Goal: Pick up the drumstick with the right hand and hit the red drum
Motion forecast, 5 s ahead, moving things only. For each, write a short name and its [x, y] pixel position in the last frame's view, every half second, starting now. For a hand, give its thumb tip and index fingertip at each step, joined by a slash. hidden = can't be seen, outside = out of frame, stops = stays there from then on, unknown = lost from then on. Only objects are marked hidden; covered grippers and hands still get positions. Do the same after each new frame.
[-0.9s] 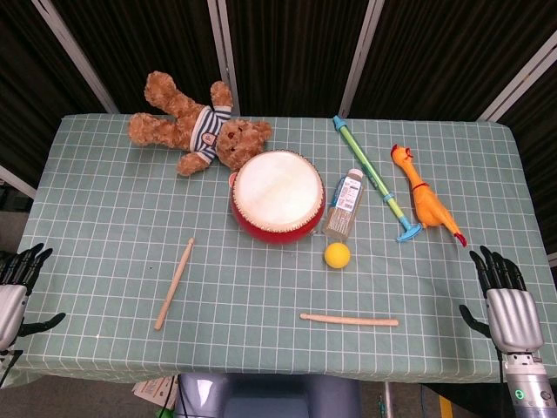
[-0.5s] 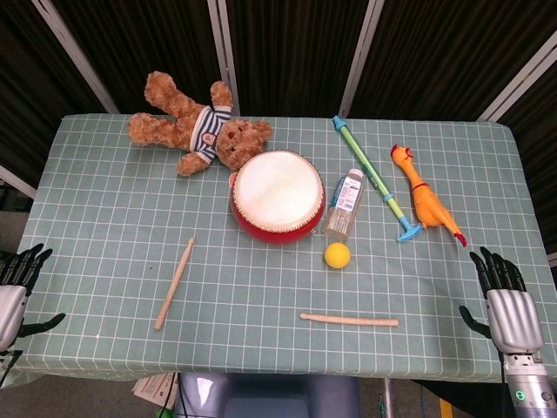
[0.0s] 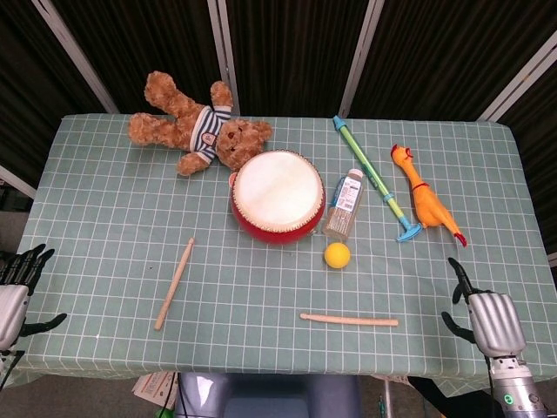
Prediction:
wooden drumstick: [350, 320] [350, 320] [350, 320] [350, 320] [350, 321] [350, 312] [358, 262] [365, 211] [349, 171] [332, 189] [307, 194]
right robot hand: [443, 313]/[450, 258] [393, 325]/[387, 299] [375, 333]/[368, 312] [379, 331]/[375, 313] [382, 327]/[380, 316] [385, 318]/[383, 308] [394, 276]/[394, 265] [399, 232]/[401, 221] [377, 198]/[380, 187] [364, 202]/[366, 192] [341, 206]/[341, 195]

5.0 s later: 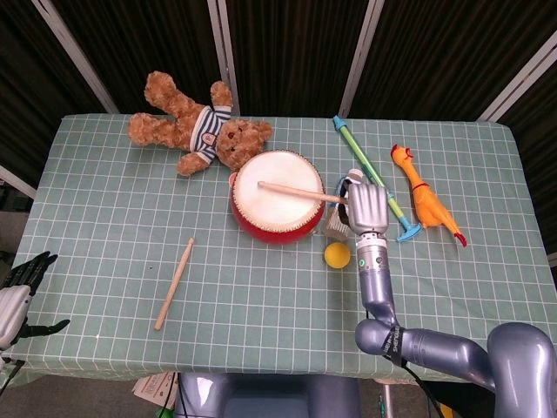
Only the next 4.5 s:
wooden drumstick: [307, 194] [332, 178] [357, 152] [315, 169] [313, 203] [332, 200] [362, 248] [356, 291] [355, 289] [355, 281]
right robot hand: [341, 206]/[341, 195] [363, 196]/[366, 185] [373, 187]/[379, 179] [349, 185]/[352, 173] [347, 204]/[343, 192] [372, 204]/[370, 192] [401, 258]/[401, 247] [394, 297]/[393, 284] [399, 300]/[394, 272] [419, 294]/[413, 248]

